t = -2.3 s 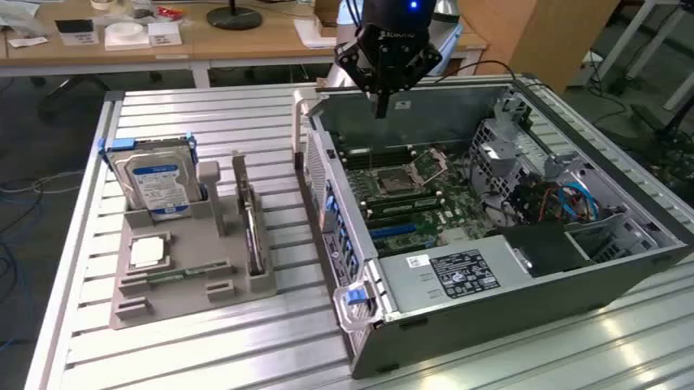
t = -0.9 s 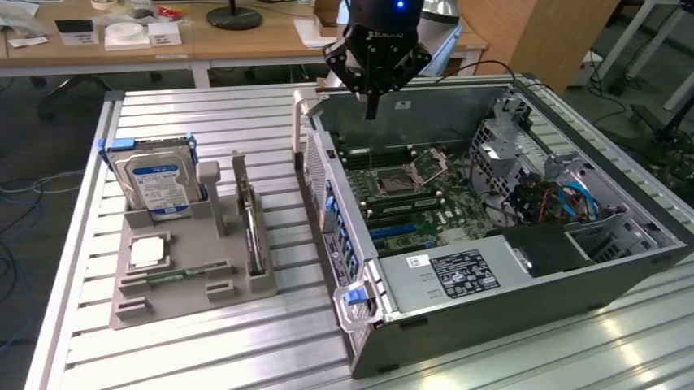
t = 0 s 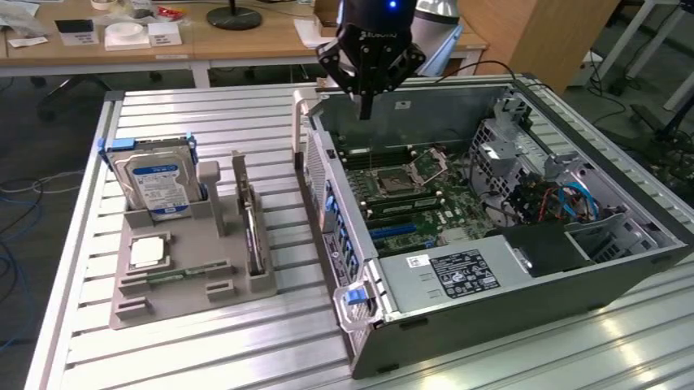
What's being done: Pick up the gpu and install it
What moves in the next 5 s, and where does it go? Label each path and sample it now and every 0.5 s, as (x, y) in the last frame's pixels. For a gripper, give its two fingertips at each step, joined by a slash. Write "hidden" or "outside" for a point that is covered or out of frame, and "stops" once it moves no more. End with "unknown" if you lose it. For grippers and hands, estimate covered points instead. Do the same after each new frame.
gripper: (361, 116)/(361, 116) (358, 117)/(358, 117) (356, 117)/(355, 117) (354, 117)/(353, 117) (352, 117)/(351, 117) (351, 117)/(350, 117) (349, 117)/(349, 117) stops

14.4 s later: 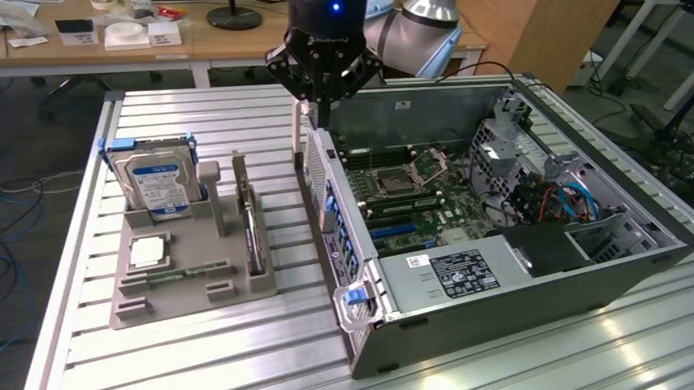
gripper: (321, 124)/(320, 124) (320, 125)/(319, 125) (318, 126)/(318, 126) (317, 126)/(316, 126) (315, 127)/(315, 127) (313, 128)/(313, 128) (312, 129)/(311, 129) (310, 129)/(309, 130) (308, 130)/(307, 130) stops

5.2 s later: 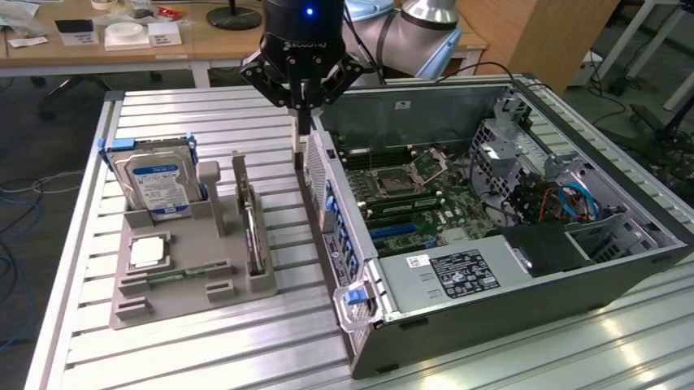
gripper: (302, 132)/(302, 132) (300, 132)/(300, 132) (298, 133)/(297, 133) (295, 134)/(295, 134) (293, 135)/(293, 135) (290, 136)/(289, 136) (286, 137)/(285, 137) (282, 139)/(281, 139) (277, 140)/(277, 140) (273, 141)/(272, 141) (268, 142)/(268, 142)

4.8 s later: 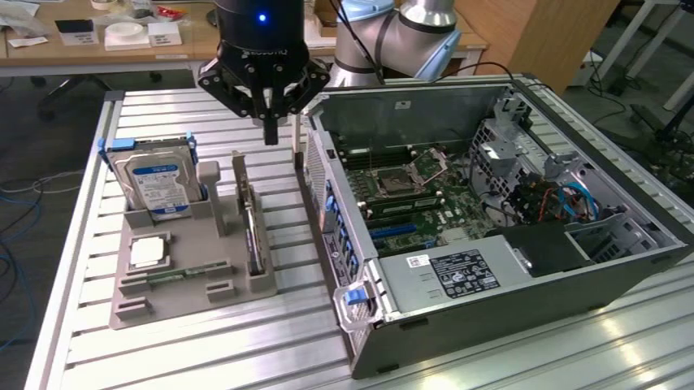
gripper: (270, 142)/(270, 142) (266, 143)/(265, 143) (262, 144)/(261, 144) (258, 145)/(257, 145) (253, 147)/(253, 147) (249, 148)/(249, 148) (245, 149)/(245, 149) (245, 149)/(244, 149) (245, 149)/(244, 149) (245, 149)/(244, 149) (255, 149)/(235, 150)

